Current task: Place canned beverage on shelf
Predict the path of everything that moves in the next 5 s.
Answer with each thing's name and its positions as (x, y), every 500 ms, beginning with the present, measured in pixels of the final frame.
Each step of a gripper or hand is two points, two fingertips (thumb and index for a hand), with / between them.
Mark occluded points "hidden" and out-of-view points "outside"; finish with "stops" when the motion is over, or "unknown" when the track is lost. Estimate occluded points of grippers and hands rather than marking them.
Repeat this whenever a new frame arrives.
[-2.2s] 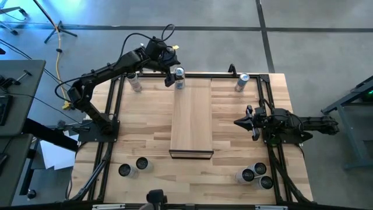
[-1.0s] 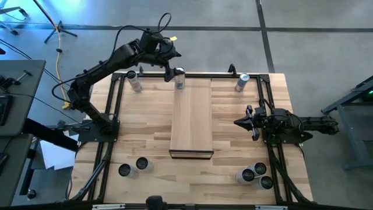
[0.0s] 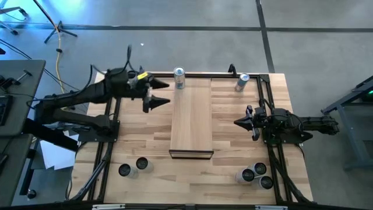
robot's left gripper: (169, 86)/(170, 100) (166, 93)/(168, 104) (170, 89)/(170, 99) (168, 81)/(165, 89) (162, 71)/(162, 80) (150, 73)/(151, 81) stops
robot's right gripper: (234, 122)/(234, 122) (234, 118)/(234, 118) (239, 103)/(239, 103) (245, 94)/(245, 94) (249, 87)/(248, 87) (238, 72)/(251, 75) (239, 79)/(253, 83) (238, 77)/(251, 81) (237, 76)/(251, 80) (239, 77)/(249, 80) (241, 77)/(249, 78)

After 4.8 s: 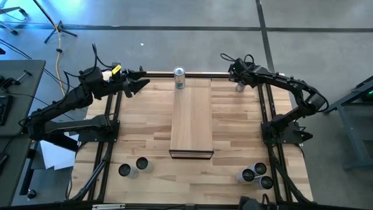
silver and blue beverage can: (242, 83) (245, 72) (234, 72) (212, 88) (205, 100) (205, 102) (205, 103) (204, 92) (203, 89) stops
robot's left gripper: (147, 73)/(150, 80) (147, 73)/(149, 79) (148, 69)/(147, 74) (160, 86)/(154, 98) (169, 95)/(164, 108) (172, 96)/(168, 110) stops
robot's right gripper: (240, 78)/(248, 80) (245, 68)/(253, 69) (236, 69)/(241, 67) (217, 86)/(218, 81) (213, 98)/(213, 92) (213, 101)/(213, 94) (212, 101)/(212, 94) (202, 88)/(208, 81) (197, 86)/(203, 80) stops

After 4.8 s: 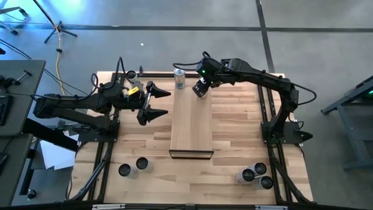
robot's right gripper: (199, 86)/(206, 81) (199, 86)/(206, 81) (199, 87)/(206, 80) (199, 87)/(206, 80) (197, 90)/(204, 81) (203, 86)/(208, 75) (208, 85)/(210, 72) (207, 90)/(206, 77) (205, 89)/(204, 76) (201, 92)/(199, 80) (204, 91)/(203, 80)

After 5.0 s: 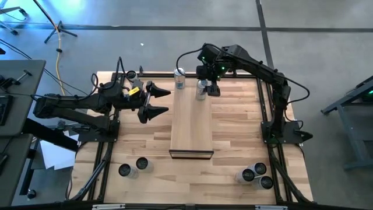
silver and blue beverage can: (202, 90) (202, 90) (202, 90) (202, 90) (202, 90) (202, 89) (201, 84) (200, 80) stops
robot's right gripper: (204, 91)/(203, 80) (203, 91)/(202, 79) (203, 91)/(202, 79) (201, 91)/(200, 79) (201, 91)/(200, 80) (201, 90)/(200, 81) (201, 85)/(203, 77) (198, 78)/(203, 72) (199, 78)/(206, 73) stops

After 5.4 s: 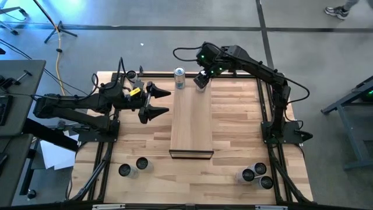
robot's right gripper: (199, 80)/(206, 73) (199, 80)/(206, 73) (199, 79)/(206, 73) (199, 79)/(206, 73) (199, 80)/(206, 73) (199, 80)/(206, 73) (198, 81)/(207, 72) (200, 82)/(207, 71) (204, 79)/(206, 65) (201, 83)/(201, 69) (204, 80)/(202, 67)

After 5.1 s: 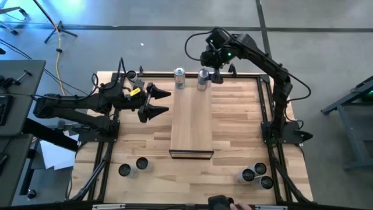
hand on the right: (231, 205)/(239, 202) (225, 207)/(231, 203) (223, 208)/(227, 203) (222, 208)/(226, 203) (222, 208)/(227, 204) (221, 209)/(226, 205) (220, 209)/(225, 205) (220, 209)/(225, 206) outside outside outside
robot's right gripper: (204, 80)/(203, 67) (204, 83)/(201, 71) (204, 81)/(201, 69) (198, 78)/(199, 66) (205, 83)/(202, 71) (205, 81)/(203, 70) (202, 83)/(201, 73) (202, 83)/(200, 74) (201, 82)/(202, 74) (194, 81)/(198, 75) (194, 76)/(200, 70)

